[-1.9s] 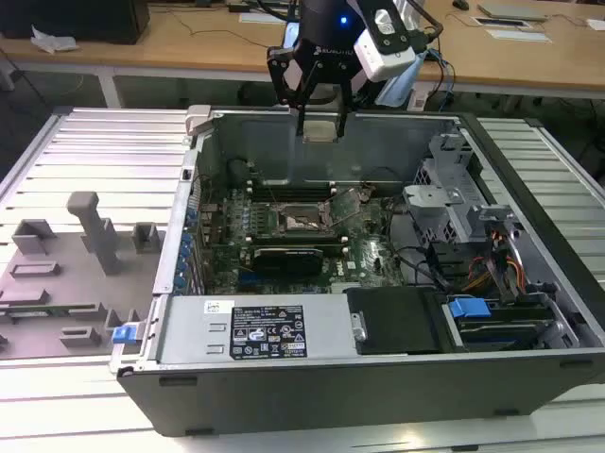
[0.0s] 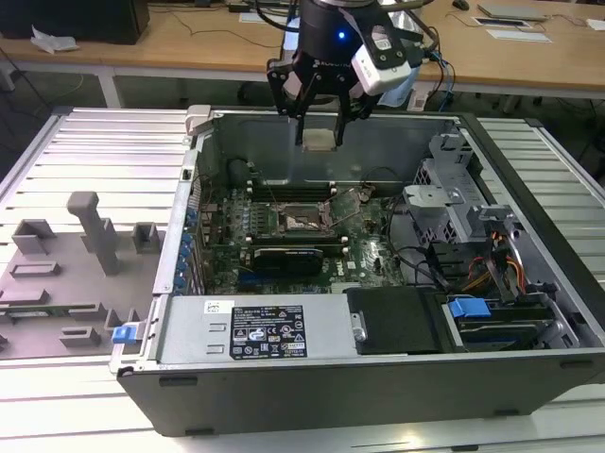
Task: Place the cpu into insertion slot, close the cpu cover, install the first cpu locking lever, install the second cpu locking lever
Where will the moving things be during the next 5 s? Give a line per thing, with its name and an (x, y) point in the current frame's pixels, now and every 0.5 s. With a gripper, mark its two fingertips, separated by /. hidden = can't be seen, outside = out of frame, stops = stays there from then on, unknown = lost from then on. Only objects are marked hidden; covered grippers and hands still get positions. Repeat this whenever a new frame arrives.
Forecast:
silver square CPU: (319, 140) (318, 143) (318, 147) (318, 151) (318, 154) (318, 155) (319, 156) (319, 157) (320, 160) (320, 164) (320, 168)
gripper: (335, 144)/(302, 143) (334, 152)/(301, 150) (333, 157)/(301, 155) (334, 159)/(302, 155) (335, 161)/(304, 155) (336, 162)/(306, 154) (337, 164)/(308, 154) (337, 166)/(310, 153) (338, 168)/(312, 153) (338, 170)/(314, 154) (337, 175)/(316, 157)

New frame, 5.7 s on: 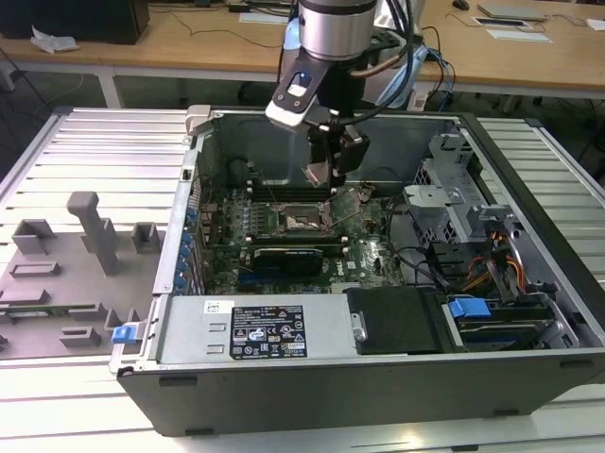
silver square CPU: (320, 174) (319, 180) (318, 186) (318, 193) (317, 198) (317, 203) (316, 207) (315, 207) (313, 207) (311, 207) (308, 209)
gripper: (335, 185)/(320, 166) (333, 193)/(321, 173) (331, 200)/(323, 180) (329, 206)/(323, 185) (327, 211)/(323, 191) (326, 216)/(323, 196) (324, 221)/(322, 200) (322, 223)/(319, 202) (320, 220)/(318, 200) (318, 220)/(315, 200) (315, 221)/(312, 201)

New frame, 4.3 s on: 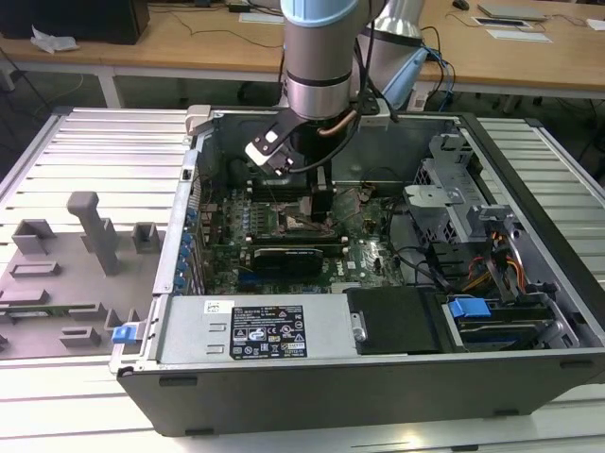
silver square CPU: (312, 207) (309, 208) (306, 210) (303, 211) (302, 214) stops
gripper: (319, 220)/(316, 200) (316, 220)/(313, 200) (311, 222)/(308, 202) (309, 223)/(306, 204) (307, 226)/(304, 207) stops

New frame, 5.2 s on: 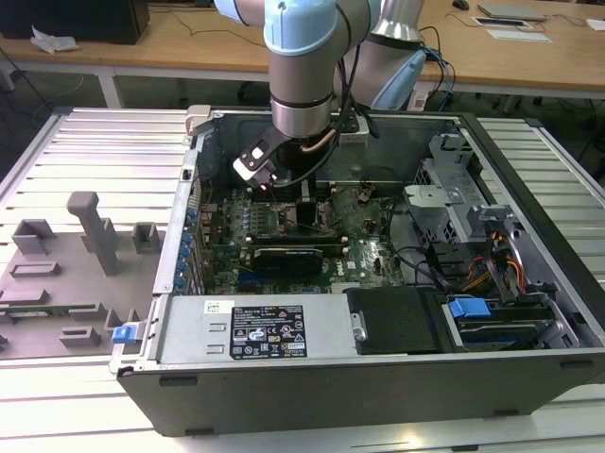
gripper: (306, 230)/(304, 208) (306, 226)/(304, 204) (307, 224)/(304, 201) (307, 224)/(304, 202) (306, 219)/(305, 208) (305, 214)/(305, 213) (305, 212)/(305, 212) (307, 202)/(307, 202) (307, 196)/(307, 195) stops

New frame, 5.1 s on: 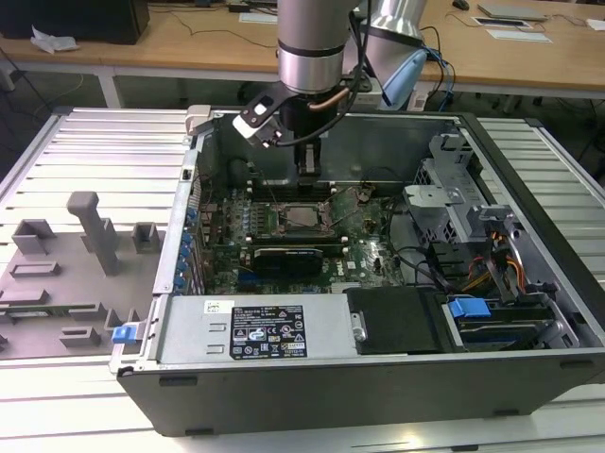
gripper: (305, 194)/(305, 194) (310, 194)/(310, 193) (310, 193)/(310, 193) (310, 193)/(310, 192) (312, 193)/(312, 192) (315, 193)/(315, 192) (321, 193)/(321, 192) (329, 193)/(329, 192) (334, 193)/(334, 192) (344, 192)/(344, 192) (353, 192)/(353, 192)

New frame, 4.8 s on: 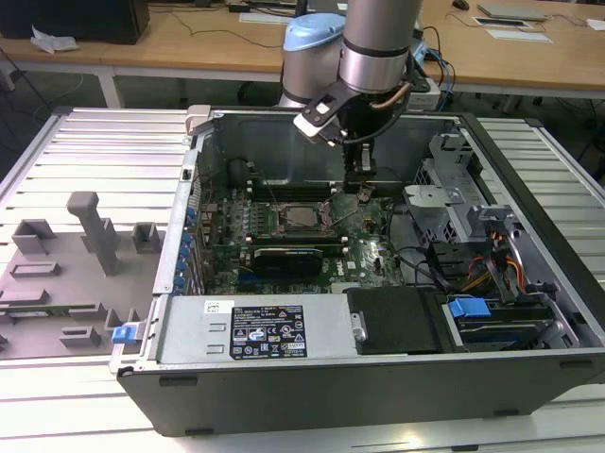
metal CPU socket cover: (343, 207) (343, 207) (343, 207) (342, 206) (340, 205) (338, 204) (334, 203) (330, 203) (326, 202) (320, 204) (305, 215)
gripper: (349, 192)/(349, 192) (359, 192)/(359, 192) (368, 194)/(367, 194) (367, 200)/(367, 200) (365, 201)/(365, 201) (357, 201)/(357, 201) (352, 201)/(352, 201) (345, 201)/(345, 201) (339, 201)/(339, 200) (335, 201)/(335, 200) (333, 200)/(333, 200)

